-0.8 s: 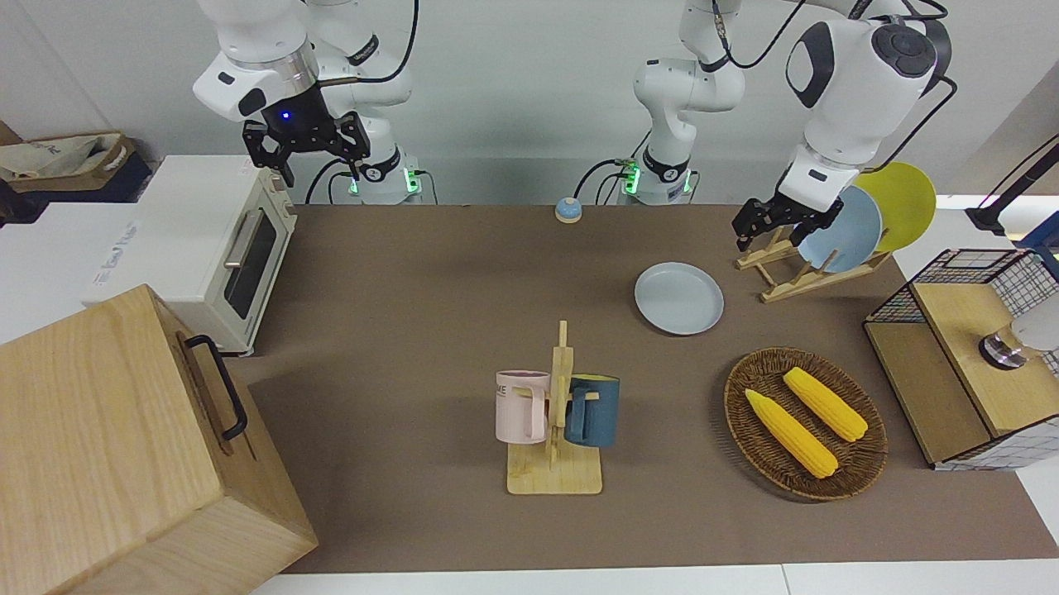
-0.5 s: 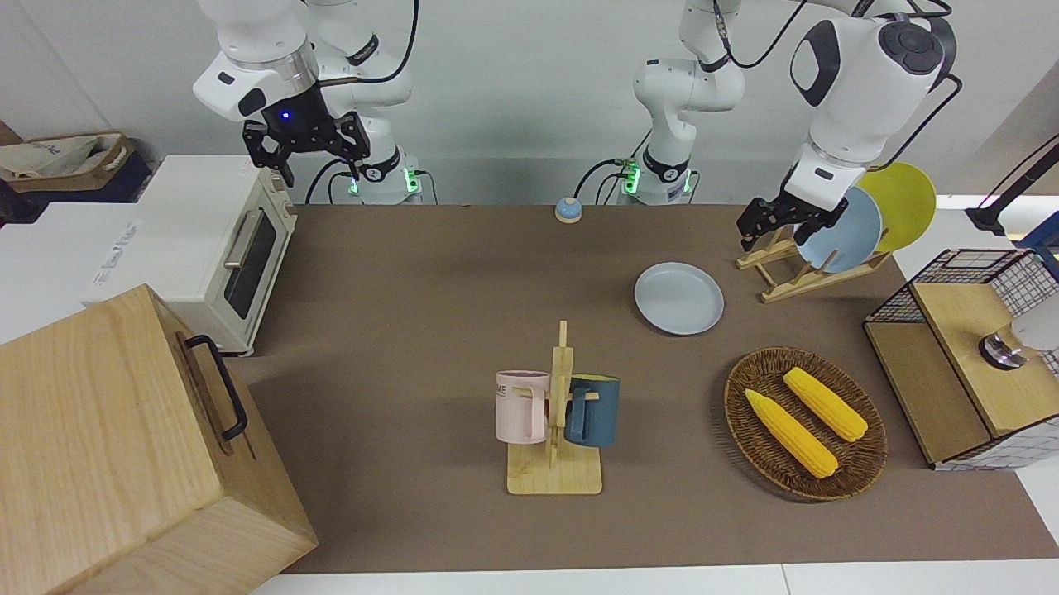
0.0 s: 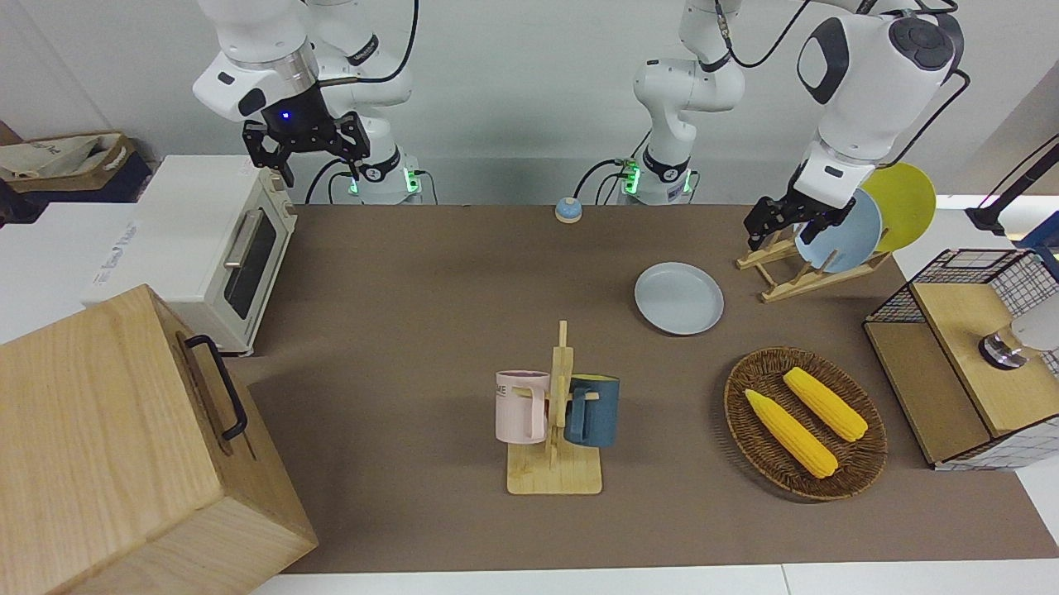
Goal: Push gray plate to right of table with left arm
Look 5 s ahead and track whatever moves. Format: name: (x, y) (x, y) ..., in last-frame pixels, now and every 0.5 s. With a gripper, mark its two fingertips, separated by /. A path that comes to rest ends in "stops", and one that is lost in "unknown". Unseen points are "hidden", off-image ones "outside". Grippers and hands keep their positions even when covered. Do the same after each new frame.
gray plate: (678, 297) (678, 297) (678, 297) (678, 297) (678, 297) (678, 298) (678, 299) (678, 299) (678, 299) (655, 307) (602, 311)
right gripper: (753, 250)/(806, 241) (745, 264)/(795, 256) (737, 278)/(784, 270) (724, 288)/(769, 281) (711, 295)/(747, 290) (708, 300)/(731, 297) (712, 302)/(723, 300) (713, 302)/(720, 301) (713, 302)/(720, 301) (689, 306)/(696, 305) (635, 305)/(641, 304)

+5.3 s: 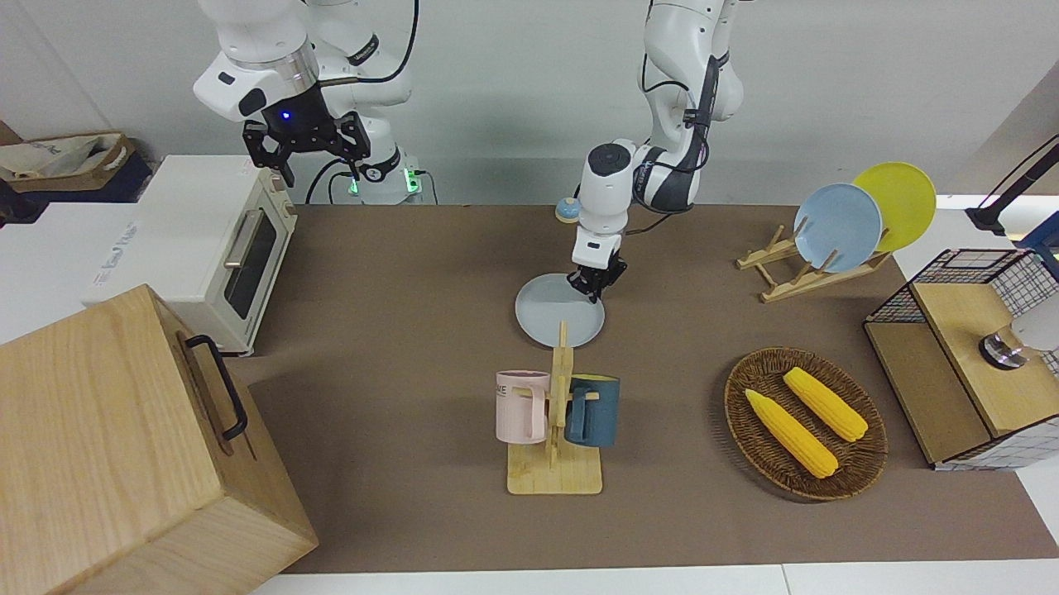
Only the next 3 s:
gray plate: (559, 309) (536, 306) (504, 295) stops
right gripper: (591, 301)/(596, 299) (567, 296)/(574, 295) (535, 285)/(540, 283) (530, 283)/(540, 279) (529, 280)/(561, 269) (566, 264)/(612, 251) (672, 228)/(725, 220)

